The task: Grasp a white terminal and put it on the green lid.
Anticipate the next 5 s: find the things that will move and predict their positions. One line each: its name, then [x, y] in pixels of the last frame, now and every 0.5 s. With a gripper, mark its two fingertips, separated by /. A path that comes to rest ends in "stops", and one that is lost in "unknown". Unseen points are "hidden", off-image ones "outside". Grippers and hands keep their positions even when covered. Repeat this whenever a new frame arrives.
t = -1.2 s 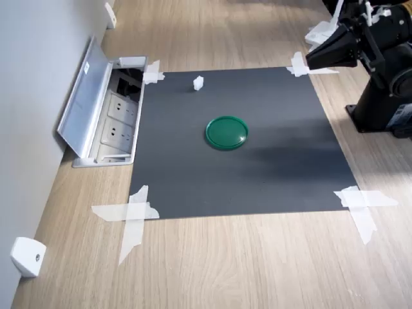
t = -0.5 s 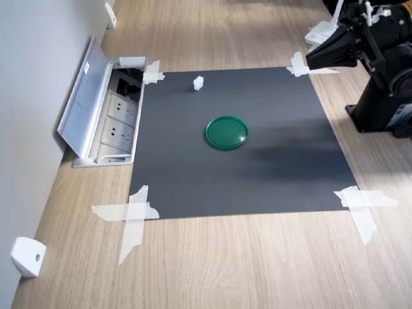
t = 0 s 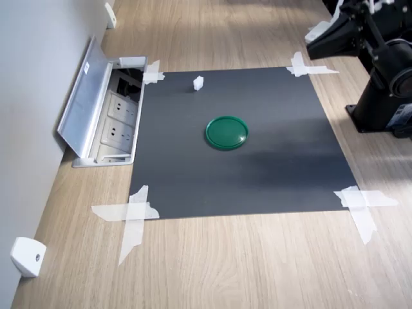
white terminal: [198, 83] [198, 83] [198, 83] [198, 83] [198, 83] [198, 83] [198, 83] [198, 83] [196, 82] [194, 80] [211, 93]
black robot gripper: [307, 49]/[310, 57] [292, 51]/[297, 57] [264, 42]/[270, 48] [241, 9]/[250, 16] [219, 27]/[233, 35] [196, 44]/[215, 53] [183, 61]/[205, 71] [187, 77]/[207, 88] [188, 79]/[203, 86] [190, 80]/[199, 85] [207, 94]/[214, 97]

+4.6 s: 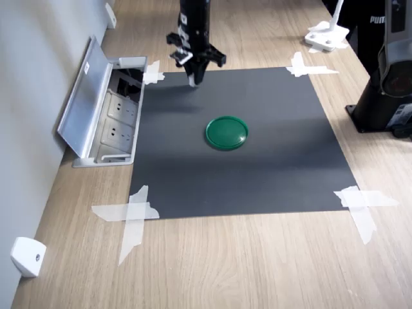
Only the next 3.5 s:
white terminal: [194, 80] [215, 96] [232, 110] [233, 115] [234, 118] stops
black robot gripper: [191, 80]/[198, 84] [211, 98]/[218, 101] [225, 112]/[235, 115] [216, 111]/[236, 118] [218, 73]/[241, 86] [231, 17]/[247, 34] outside [303, 11]/[304, 19]

